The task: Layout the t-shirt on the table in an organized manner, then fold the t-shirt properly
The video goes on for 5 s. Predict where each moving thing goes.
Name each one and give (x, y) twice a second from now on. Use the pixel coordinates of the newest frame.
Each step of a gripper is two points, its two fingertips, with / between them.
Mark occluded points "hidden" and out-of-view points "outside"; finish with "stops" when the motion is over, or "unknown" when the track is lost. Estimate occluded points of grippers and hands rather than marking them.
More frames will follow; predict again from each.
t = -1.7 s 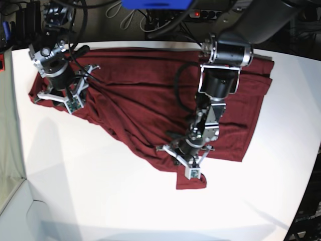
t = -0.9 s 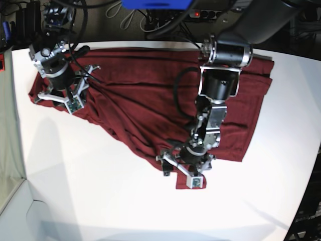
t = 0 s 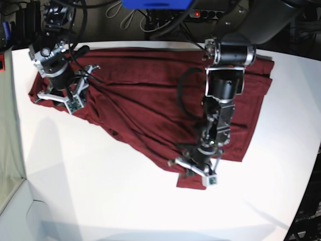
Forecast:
dark red t-shirt: (166, 100) (164, 100) (163, 99) (161, 99) stops
robot's left gripper: (187, 174)/(187, 174) (202, 190)/(201, 191) (233, 160)/(233, 160) (234, 147)/(232, 148) (255, 139)/(233, 146) (259, 159)/(239, 166) (247, 157)/(226, 162) (244, 157)/(235, 160) (242, 159)/(241, 159) (242, 159)/(241, 159) (237, 162)/(237, 162)
robot's right gripper: (84, 105)/(75, 110) (84, 104)/(75, 109) (85, 104)/(76, 109) (85, 104)/(76, 109) (84, 116)/(75, 120) (85, 133)/(76, 137) (85, 131)/(76, 136) (90, 136)/(82, 141) (113, 137)/(105, 142) (121, 136)/(114, 141) (108, 147)/(107, 147)

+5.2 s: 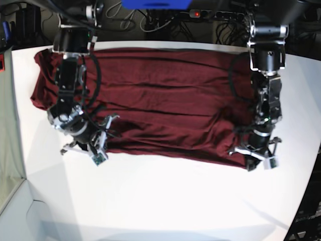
dark red t-shirt: (159, 101) (157, 97) (157, 88) (153, 84) (151, 81) stops
robot's left gripper: (249, 170)/(248, 170) (252, 164)/(252, 164) (264, 148)/(263, 148) (262, 125)/(261, 125) (263, 114)/(262, 114) (269, 103)/(257, 105) (283, 101)/(263, 104) (267, 95)/(245, 96) (272, 95)/(250, 96) (272, 91)/(252, 94) (256, 95)/(247, 96)
robot's right gripper: (104, 149)/(102, 150) (96, 131)/(94, 131) (101, 103)/(100, 103) (109, 88)/(108, 89) (108, 86)/(107, 86) (113, 75)/(112, 76) (115, 73)/(110, 78) stops

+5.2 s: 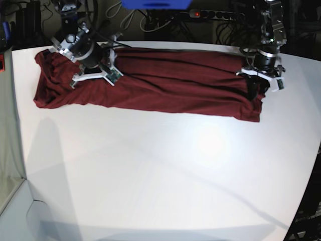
dark red t-shirt: (151, 81) (142, 81) (133, 81) (124, 81) (121, 81) stops
robot's left gripper: (254, 96)/(249, 96) (249, 110)/(247, 110) (196, 107)/(194, 107) (143, 102)/(141, 100) (143, 99)/(142, 97) (133, 95)/(132, 94) (142, 97)/(133, 86) (165, 105)/(150, 95) (206, 107)/(191, 104) (163, 82)/(151, 72) (139, 62)/(131, 47)
robot's right gripper: (115, 74)/(110, 79) (115, 77)/(110, 82) (115, 80)/(110, 85) (114, 82)/(109, 87) (100, 90)/(93, 97) (90, 95)/(80, 103) (91, 94)/(81, 102) (85, 95)/(75, 102) (86, 91)/(75, 97) (86, 92)/(75, 98) (61, 94)/(50, 99)

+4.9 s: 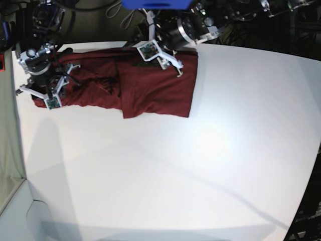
dark red t-shirt: (119, 81) (119, 81) (120, 82) (121, 85) (122, 87) (114, 84) (116, 85) (131, 84) (139, 85) (149, 84) (150, 84)
robot's left gripper: (135, 62)/(127, 47) (205, 107)/(187, 100) (213, 103)/(194, 97) (213, 102)/(194, 95) (230, 103)/(210, 97) (252, 107)/(232, 103) (252, 106)/(233, 102) (253, 103)/(234, 99) (270, 98)/(251, 95) (267, 97)/(248, 95) (212, 79)/(206, 78)
robot's right gripper: (62, 96)/(51, 101) (49, 90)/(34, 94) (53, 78)/(33, 80) (57, 86)/(38, 88) (56, 92)/(54, 92) (41, 88)/(39, 88) (59, 108)/(57, 109) (103, 111)/(100, 112) (148, 100)/(146, 103) (165, 98)/(163, 100) (166, 100)/(163, 103)

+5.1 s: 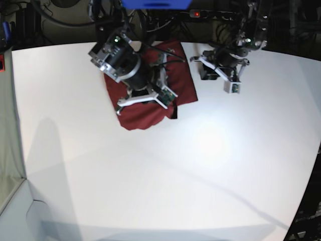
dark red t-shirt: (150, 84) (154, 84) (157, 82) (160, 81) (160, 81) (160, 81) (162, 81) (162, 81) (162, 81) (162, 81) (160, 84)
robot's left gripper: (207, 79)/(201, 78) (196, 90)/(190, 89) (215, 93)/(209, 93) (219, 96)/(213, 96) (262, 105)/(256, 107) (265, 108)/(260, 110) (266, 109)/(261, 111) (260, 102)/(252, 105) (228, 68)/(213, 75) (199, 66)/(179, 74) (189, 82)/(170, 91)
robot's right gripper: (166, 100)/(164, 102) (184, 93)/(182, 96) (190, 87)/(188, 89) (191, 66)/(186, 77) (177, 75)/(168, 92) (159, 76)/(152, 86) (184, 44)/(183, 50) (166, 67)/(164, 73) (136, 94)/(132, 99) (135, 93)/(131, 98) (115, 106)/(111, 110)

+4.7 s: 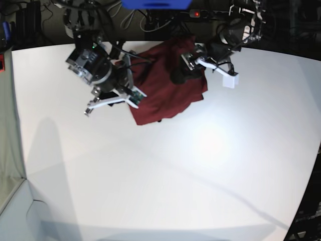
dark red t-shirt: (162, 81) (159, 86) (161, 93) (162, 102) (151, 113) (135, 105) (132, 103) (133, 107) (133, 111) (133, 114) (132, 115)
robot's left gripper: (194, 70)/(175, 79) (185, 88)/(165, 94) (176, 95)/(173, 95) (187, 119)/(184, 118) (154, 128)/(153, 125) (127, 117)/(128, 114) (124, 130)/(128, 112) (128, 158)/(133, 129) (133, 194)/(127, 162) (199, 146)/(185, 120) (190, 145)/(173, 121)
robot's right gripper: (127, 97)/(123, 102) (108, 107)/(103, 111) (100, 108)/(95, 112) (80, 110)/(75, 113) (39, 106)/(34, 108) (37, 95)/(32, 96) (38, 95)/(32, 96) (39, 93)/(33, 94) (51, 99)/(46, 101) (70, 119)/(65, 121) (92, 105)/(87, 107)

